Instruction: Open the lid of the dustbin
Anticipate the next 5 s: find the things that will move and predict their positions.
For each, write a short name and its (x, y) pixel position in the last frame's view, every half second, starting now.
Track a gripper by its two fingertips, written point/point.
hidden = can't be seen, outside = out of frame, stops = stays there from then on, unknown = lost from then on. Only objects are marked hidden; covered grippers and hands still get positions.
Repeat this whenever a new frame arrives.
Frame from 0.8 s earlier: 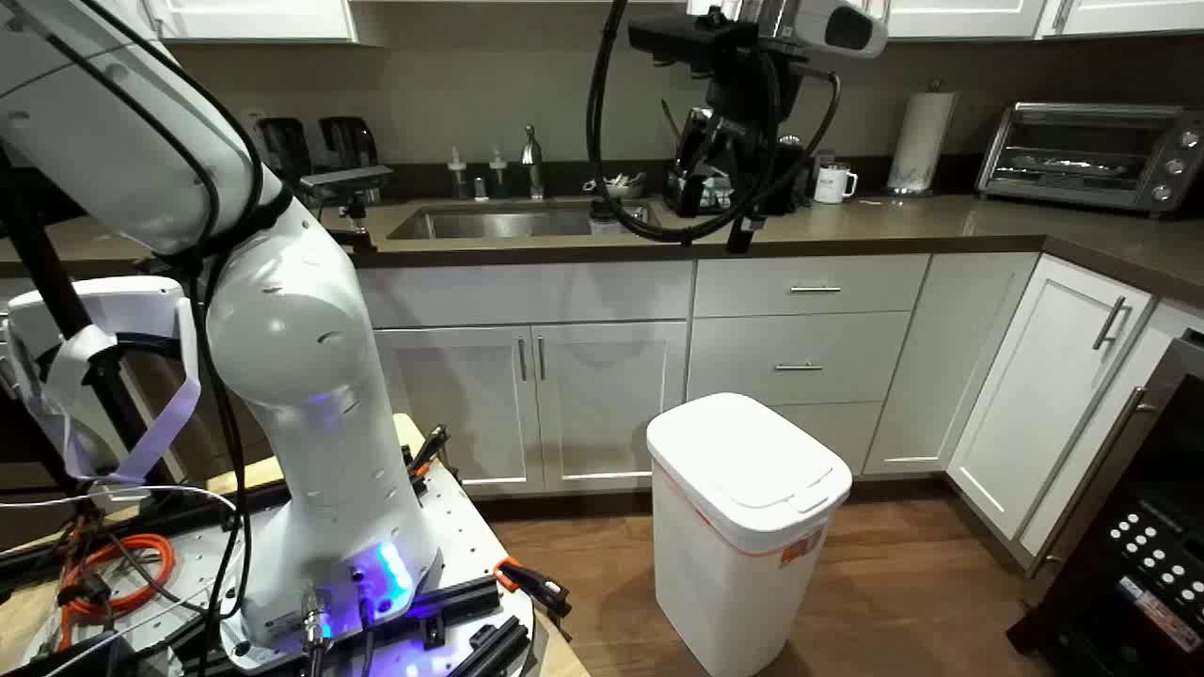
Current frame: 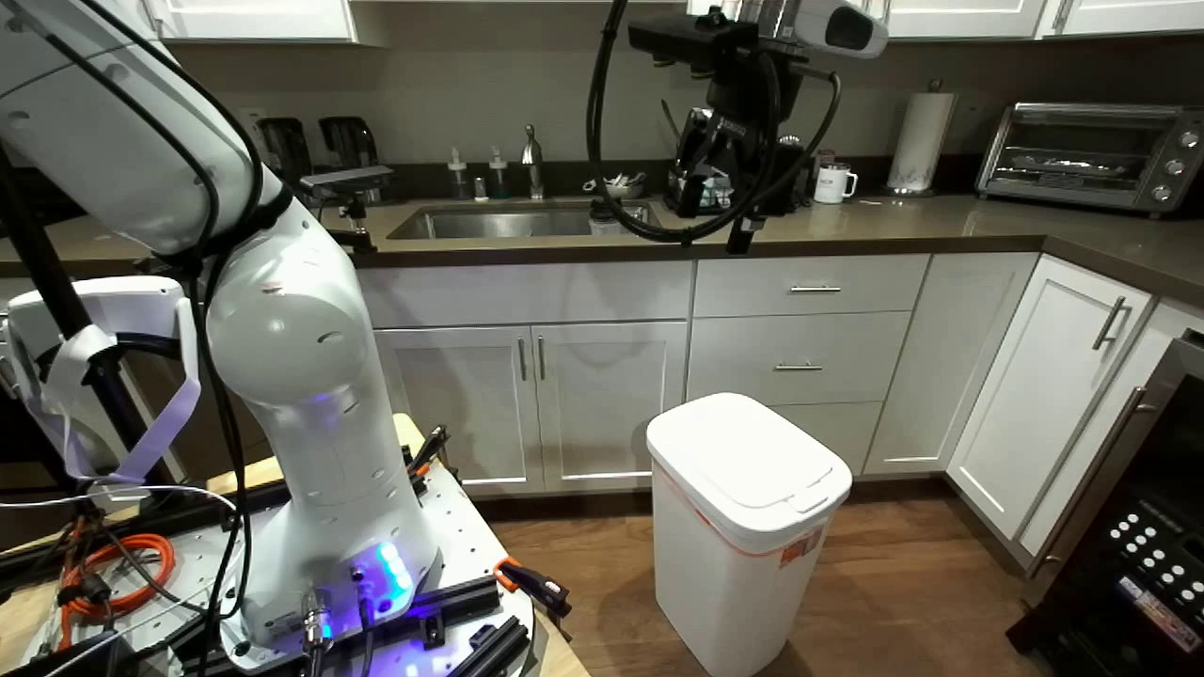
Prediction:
gripper: (734, 253)/(689, 220) (735, 285)/(692, 250) (775, 417)/(728, 382) (808, 488)/(758, 460) (872, 553)/(817, 514) (854, 546)/(808, 507) (841, 530)/(798, 493) (840, 537)/(798, 501) (842, 541)/(801, 504) (834, 539)/(797, 501) (823, 555)/(787, 515)

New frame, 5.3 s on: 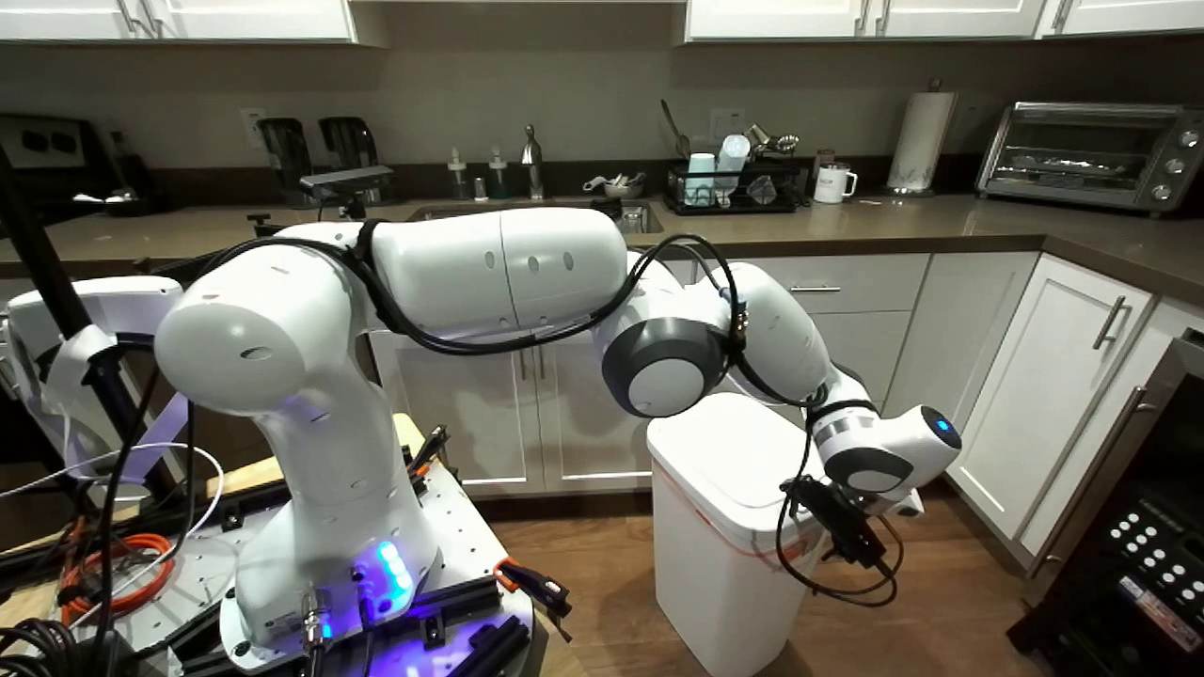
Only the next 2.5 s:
white dustbin lid: (741, 448) (741, 448) (742, 447) (742, 435) (730, 391) (702, 374)
gripper: (822, 557)/(786, 517) (820, 549)/(783, 512) (828, 539)/(788, 505) (834, 547)/(792, 515) (852, 513)/(809, 481) (850, 497)/(809, 459)

